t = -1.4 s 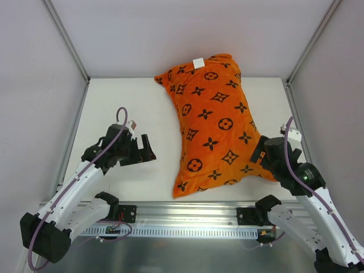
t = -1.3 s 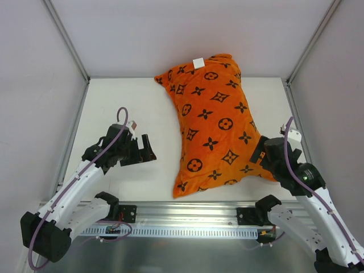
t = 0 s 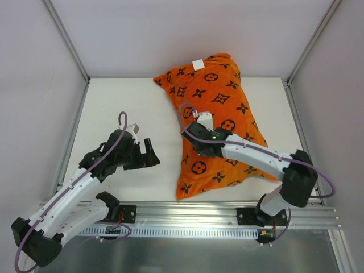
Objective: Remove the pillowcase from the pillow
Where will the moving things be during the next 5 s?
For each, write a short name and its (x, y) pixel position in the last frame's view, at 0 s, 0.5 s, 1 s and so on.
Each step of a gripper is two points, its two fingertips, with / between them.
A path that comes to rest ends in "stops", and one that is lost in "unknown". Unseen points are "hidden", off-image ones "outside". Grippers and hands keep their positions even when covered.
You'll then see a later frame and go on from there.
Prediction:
orange patterned pillowcase: (216, 127) (220, 128) (225, 128) (229, 130) (236, 137) (236, 137) (235, 137) (230, 141) (226, 147) stops
robot's left gripper: (141, 164)/(159, 161) (140, 161)/(159, 157) (138, 161)/(157, 158) (138, 164)/(157, 160) (140, 160)/(159, 156) (145, 147)/(165, 146) (158, 123)/(172, 124) (163, 137)/(163, 137) (153, 163)/(153, 163) stops
robot's right gripper: (205, 147)/(205, 147) (246, 153)/(268, 157) (199, 137)/(220, 134) (233, 149)/(233, 149) (238, 147)/(261, 150) (234, 151)/(256, 153) (254, 164)/(276, 170) (252, 164)/(274, 170) (202, 146)/(224, 143) (200, 149)/(202, 149) (215, 153)/(218, 153)

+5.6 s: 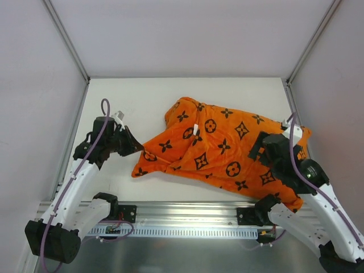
orange patterned pillowcase: (226, 149) (219, 146) (211, 142) (210, 142) (211, 142) (215, 145) (219, 150) (222, 150) (222, 154) stops
white pillow: hidden hidden hidden hidden hidden (213, 143) (217, 147) (219, 147) (219, 152) stops
robot's left gripper: (143, 147)/(143, 147) (133, 144)/(134, 144) (137, 161)/(148, 156) (134, 150)/(147, 143) (137, 150)/(147, 145) (152, 143)/(165, 140) (174, 143)/(190, 142) (166, 142)/(167, 141) (150, 165)/(150, 164) (154, 161)/(154, 161) (153, 160)/(154, 160)
robot's right gripper: (253, 149)/(275, 157) (244, 160)/(244, 160) (239, 137)/(260, 140) (185, 134)/(207, 130) (186, 135)/(188, 134) (207, 141)/(207, 141) (210, 144)/(210, 144) (222, 140)/(222, 140) (232, 149)/(232, 149) (193, 141)/(212, 140) (163, 154)/(184, 147)

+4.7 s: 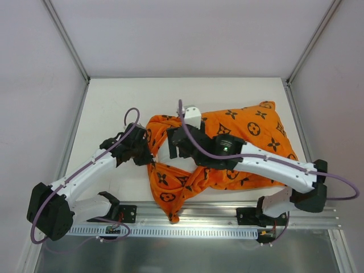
orange patterned pillowcase: (222, 155) (221, 154) (221, 153) (229, 150) (240, 147) (244, 146) (246, 145) (246, 144) (248, 144) (251, 147) (254, 153)
white pillow: (218, 153) (218, 152) (219, 151) (227, 147) (237, 145) (241, 143) (242, 143) (243, 142) (244, 142) (246, 146) (248, 154)
robot's left gripper: (154, 161)/(154, 161) (153, 161)/(153, 161) (154, 157)/(155, 157) (165, 149)/(166, 149) (168, 145)/(180, 142) (175, 154)/(192, 149) (186, 152)/(201, 146) (197, 160)/(198, 160) (193, 175)/(194, 175) (187, 172)/(187, 171) (165, 160)/(178, 155)
robot's right gripper: (171, 145)/(189, 141) (166, 156)/(185, 150) (178, 141)/(178, 141) (197, 135)/(197, 135) (220, 133)/(221, 133) (218, 128)/(218, 128) (215, 128)/(215, 128) (218, 125)/(219, 126) (225, 114)/(226, 114) (225, 119)/(225, 119) (216, 144)/(216, 144)

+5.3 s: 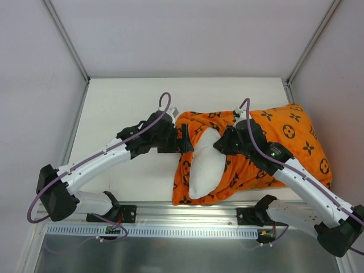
orange patterned pillowcase: (254, 152) (253, 155) (251, 157) (249, 158) (242, 159) (237, 158) (234, 157) (230, 152) (212, 143) (199, 136) (197, 135)
white pillow: (248, 154) (246, 155) (239, 158) (238, 159) (233, 155) (229, 152) (227, 151) (223, 147) (198, 136) (181, 128) (177, 127)
robot's left gripper: (176, 150)/(193, 149) (184, 142)/(184, 142) (170, 126)/(171, 126) (162, 120)/(176, 111) (160, 129)/(174, 127) (161, 157)/(175, 155) (179, 161)/(191, 159) (179, 148)/(180, 147) (138, 121)/(139, 120) (127, 117)/(127, 116) (122, 116)/(123, 115)
robot's right gripper: (215, 145)/(215, 145) (211, 148)/(211, 148) (224, 162)/(224, 162) (219, 164)/(220, 164) (207, 151)/(207, 151) (196, 135)/(196, 135) (194, 135)/(194, 135) (189, 127)/(206, 124) (241, 150)/(263, 149) (235, 173)/(256, 172) (246, 167)/(246, 167)

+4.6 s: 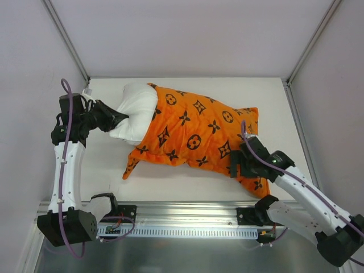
orange patterned pillowcase: (198, 135) (197, 135) (195, 134) (199, 141) (197, 147) (198, 151) (200, 152) (213, 159) (219, 160) (222, 161) (222, 161)
white pillow: (181, 127) (176, 126) (171, 125) (172, 136) (170, 143) (171, 148) (171, 149) (175, 151) (178, 149) (181, 154) (181, 155)
robot's left gripper: (127, 117)/(127, 116) (122, 117)/(123, 116) (109, 113)/(110, 112) (114, 127)/(114, 125) (103, 141)/(113, 125) (103, 135)/(123, 124) (124, 138)/(127, 136) (128, 136)/(129, 135) (131, 137)/(132, 136) (114, 132)/(130, 121) (131, 126)/(148, 118)
robot's right gripper: (232, 173)/(252, 173) (251, 164)/(251, 164) (280, 139)/(280, 139) (274, 157)/(280, 163) (262, 139)/(278, 152) (221, 135)/(243, 137) (187, 134)/(196, 131) (231, 130)/(231, 130) (247, 141)/(247, 141) (246, 136)/(246, 136) (244, 140)/(244, 140)

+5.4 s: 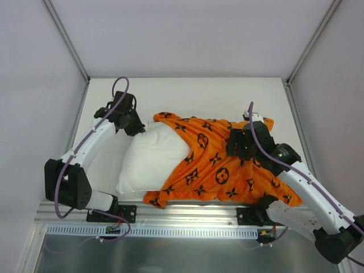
orange patterned pillowcase: (222, 163) (226, 167) (230, 169) (241, 167) (237, 166) (224, 160) (217, 161) (217, 157) (214, 156) (207, 158) (208, 158)
white pillow: (182, 161) (186, 167) (189, 171) (192, 160) (189, 159) (187, 162) (180, 163) (167, 157) (161, 155) stops
robot's left gripper: (144, 133)/(145, 132) (145, 139)/(146, 138) (145, 143)/(146, 143) (148, 138)/(148, 137) (144, 128)/(145, 128) (141, 132)/(142, 131) (131, 134)/(131, 133) (114, 130)/(115, 129) (109, 128)/(109, 127) (112, 129)/(112, 128) (116, 130)/(117, 129)
robot's right gripper: (226, 148)/(242, 148) (169, 123)/(188, 117) (179, 128)/(179, 128) (229, 117)/(229, 117) (232, 121)/(253, 126) (263, 120)/(279, 133) (261, 122)/(261, 122) (306, 104)/(306, 104) (304, 119)/(304, 119) (254, 132)/(273, 141) (233, 169)/(233, 169)

